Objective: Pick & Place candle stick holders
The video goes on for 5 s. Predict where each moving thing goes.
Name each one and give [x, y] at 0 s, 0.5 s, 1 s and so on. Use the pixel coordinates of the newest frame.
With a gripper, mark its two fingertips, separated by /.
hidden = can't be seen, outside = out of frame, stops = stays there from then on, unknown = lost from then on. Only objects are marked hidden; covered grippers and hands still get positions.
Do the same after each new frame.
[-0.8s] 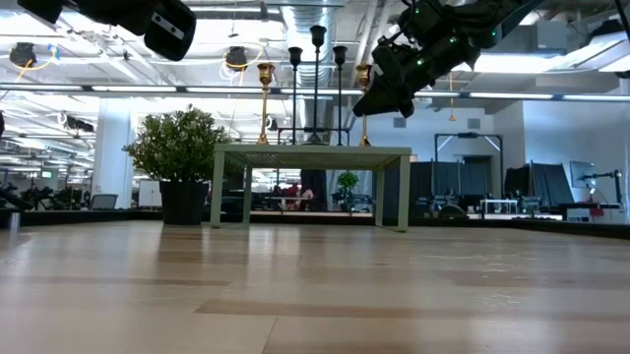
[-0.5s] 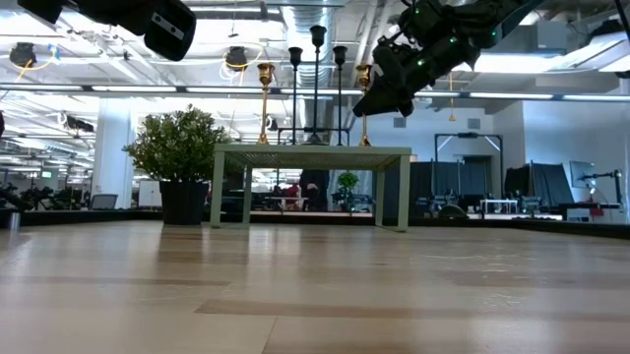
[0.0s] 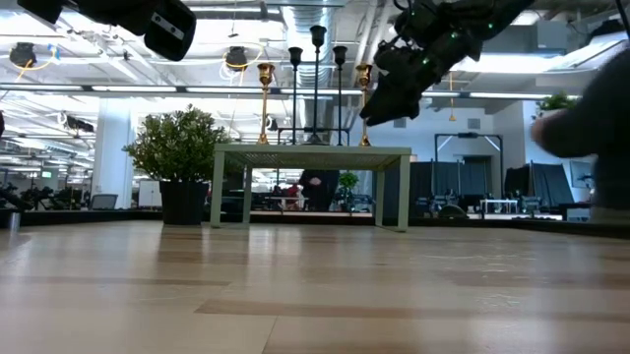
robot's right gripper: [360, 118]/[365, 124] [387, 91]/[390, 102] [418, 59]/[417, 63] [418, 72]/[418, 74] [409, 78]/[409, 78] [405, 38]/[405, 38] [453, 31]/[453, 31] outside [518, 14]/[518, 14] [501, 62]/[501, 62] [502, 83]/[502, 83]

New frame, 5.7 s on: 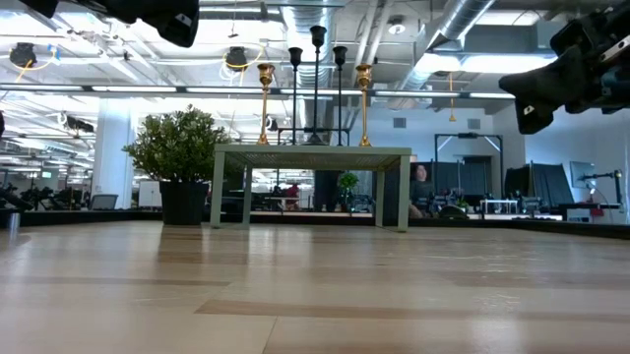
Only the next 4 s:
robot's left gripper: outside outside outside outside [127, 15]/[126, 14] [125, 87]/[124, 86] stops

